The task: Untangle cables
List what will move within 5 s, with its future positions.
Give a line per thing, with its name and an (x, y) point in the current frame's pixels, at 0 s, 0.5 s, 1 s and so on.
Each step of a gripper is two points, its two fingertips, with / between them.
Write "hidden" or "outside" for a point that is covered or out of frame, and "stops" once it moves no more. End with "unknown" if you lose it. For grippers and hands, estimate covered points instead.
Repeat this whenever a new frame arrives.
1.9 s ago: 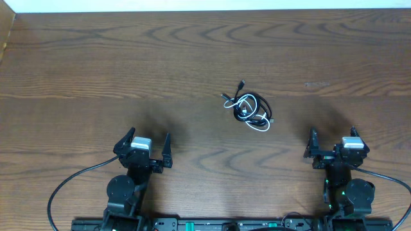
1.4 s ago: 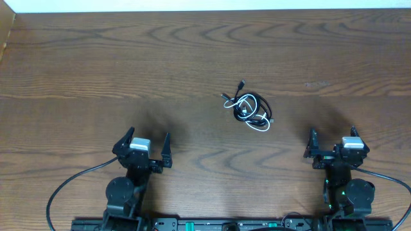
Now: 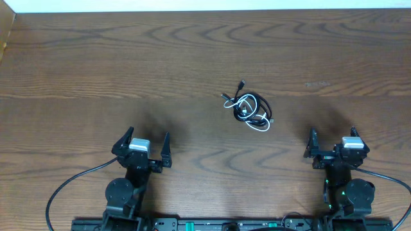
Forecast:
robot's left gripper: (137, 127)/(171, 135) (137, 127)/(171, 134) (138, 136)/(170, 141) (138, 138)/(171, 140) (142, 154)/(176, 152) (151, 141)/(183, 138) (190, 116)/(221, 127) (211, 100)/(239, 111) (215, 100)/(241, 110) (219, 91)/(245, 102) (218, 86)/(245, 97)

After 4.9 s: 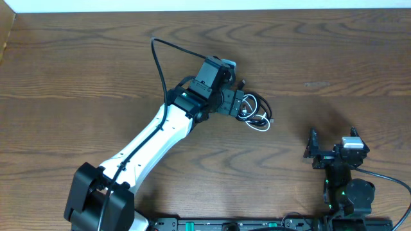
white cable: (249, 112) (249, 112) (249, 112) (251, 113) (254, 114) (257, 114) (256, 121) (254, 130) (253, 139) (233, 124) (227, 123)
black cable with silver plug: (251, 108) (251, 108) (251, 108) (252, 108) (253, 108) (254, 108) (253, 115) (253, 125) (252, 134) (232, 121) (230, 117)
black cable: (250, 105) (250, 105) (250, 105) (251, 106) (252, 107) (253, 107) (252, 114) (251, 123) (249, 133) (229, 122) (226, 118)
robot's left gripper: (217, 88)/(244, 99) (221, 85)/(245, 95) (237, 107)/(255, 117) (249, 115)/(266, 127) (247, 110)/(264, 121) (253, 103)/(269, 114) (253, 116)/(259, 120) (256, 116)/(257, 116) (258, 133)/(259, 134) (236, 111)/(237, 111) (235, 105)/(236, 105)
robot's right gripper: (312, 128)/(349, 128) (312, 128)/(349, 128) (312, 128)/(349, 128) (312, 128)/(349, 128) (312, 128)/(349, 128) (312, 128)/(349, 128) (312, 128)/(349, 128) (312, 128)/(349, 128) (312, 128)/(349, 128) (298, 131)/(330, 128) (281, 136)/(307, 132)

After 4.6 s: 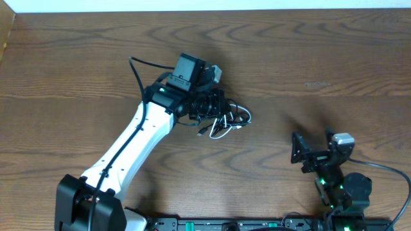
white cable: (228, 120) (227, 123) (242, 129) (257, 135) (249, 138) (254, 135) (252, 134) (251, 133) (249, 131) (243, 112) (245, 109)
black cable with silver plug: (227, 117) (231, 117) (248, 122) (264, 128) (267, 131) (273, 130) (268, 132) (264, 132) (260, 127) (257, 109) (259, 105)
black cable: (223, 119) (227, 117) (242, 123) (256, 129) (255, 131) (254, 133) (250, 131) (251, 128) (247, 125) (243, 108) (245, 104)
robot's left gripper: (233, 108)/(234, 108) (236, 106)/(237, 105) (249, 110)/(249, 110) (267, 120)/(268, 120) (264, 123)/(265, 123) (250, 130)/(251, 130) (252, 127)/(253, 127) (264, 123)/(265, 124) (264, 122)/(264, 122) (242, 88)/(243, 88) (253, 93)/(253, 93)
robot's right gripper: (293, 134)/(323, 130) (281, 132)/(307, 129) (275, 122)/(291, 122) (273, 118)/(281, 117) (283, 128)/(283, 128) (318, 124)/(318, 124) (297, 117)/(311, 120) (272, 130)/(285, 128) (264, 131)/(278, 124) (288, 118)/(305, 116) (274, 129)/(285, 116)

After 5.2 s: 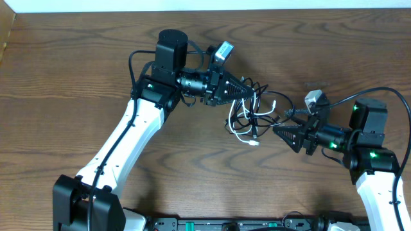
white cable: (249, 114) (255, 116) (256, 116) (240, 127) (250, 135) (256, 135) (260, 141) (258, 142) (253, 138) (223, 116) (216, 114)
black cable with silver plug: (261, 110) (264, 115) (270, 117) (258, 121) (259, 150) (262, 153) (264, 158) (263, 159) (266, 150) (254, 137) (263, 135)
black cable: (248, 108) (252, 111) (258, 108) (243, 113) (249, 130) (253, 130) (257, 133) (258, 135) (254, 127) (227, 108) (218, 106)
robot's left gripper: (253, 96)/(253, 95) (261, 103)/(261, 102) (261, 102)/(261, 103) (249, 105)/(250, 105) (262, 130)/(263, 131) (270, 134)/(271, 135) (278, 140)/(279, 141) (263, 134)/(264, 135) (239, 117)/(240, 117) (218, 97)/(219, 97) (217, 101)/(219, 102)
robot's right gripper: (274, 128)/(284, 115) (267, 127)/(269, 124) (302, 126)/(302, 126) (296, 117)/(323, 124) (277, 115)/(296, 115) (274, 113)/(285, 122) (270, 120)/(273, 122) (279, 131)/(279, 131) (297, 132)/(297, 132) (304, 132)/(304, 132) (337, 143)/(337, 143)

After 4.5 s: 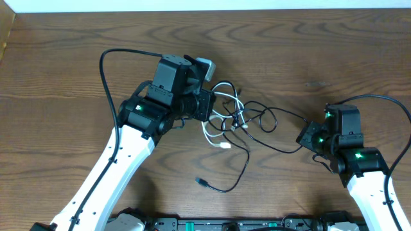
white cable: (223, 116) (216, 114) (208, 113) (195, 109) (204, 112) (201, 134) stops
black cable with silver plug: (254, 137) (263, 135) (272, 133) (283, 138) (303, 133) (296, 135) (285, 139) (285, 131) (302, 110) (348, 96) (388, 96)
black cable: (227, 108) (218, 106) (209, 104) (203, 105) (224, 121) (231, 137) (229, 142) stops
robot's left gripper: (218, 97)/(219, 97) (217, 101)/(219, 102) (196, 96)/(197, 96) (175, 89)/(176, 89) (211, 95)/(212, 96) (215, 105)/(221, 107) (207, 111)/(214, 113) (204, 108)/(210, 111) (200, 109)/(207, 111) stops
robot's right gripper: (304, 132)/(304, 132) (337, 143)/(337, 143) (372, 154)/(372, 154) (393, 171)/(393, 171) (377, 126)/(377, 126) (335, 111)/(335, 111) (312, 119)/(312, 119) (304, 102)/(304, 102) (340, 75)/(340, 75) (391, 39)/(391, 39) outside

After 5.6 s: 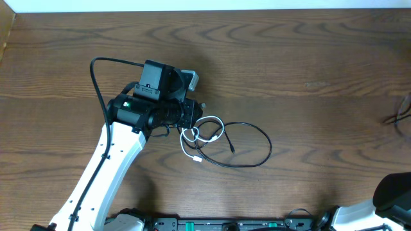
white cable: (200, 136) (200, 136) (200, 136) (200, 136) (200, 136) (197, 136) (206, 133) (226, 126) (274, 98) (295, 92) (234, 100)
black cable with silver plug: (403, 117) (398, 136) stops
black cable: (230, 144) (230, 144) (230, 144) (230, 144) (229, 144) (222, 148) (236, 138) (271, 117) (320, 85) (299, 80) (259, 91)
robot's left gripper: (198, 110)/(205, 112) (198, 110)/(205, 112) (198, 111)/(205, 113) (198, 111)/(205, 113) (198, 111)/(205, 113) (198, 111)/(205, 113) (198, 112)/(205, 114) (196, 117)/(203, 119) (173, 112)/(180, 111) (195, 105)/(207, 106) (216, 87)/(227, 91)
robot's right gripper: outside (396, 64)/outside (326, 83)/(353, 92) (270, 127)/(292, 125) (254, 143)/(270, 140) (253, 148)/(257, 147) (255, 146)/(255, 146) (321, 102)/(321, 102) (375, 56)/(375, 56) (299, 53)/(299, 53) (275, 55)/(275, 55)

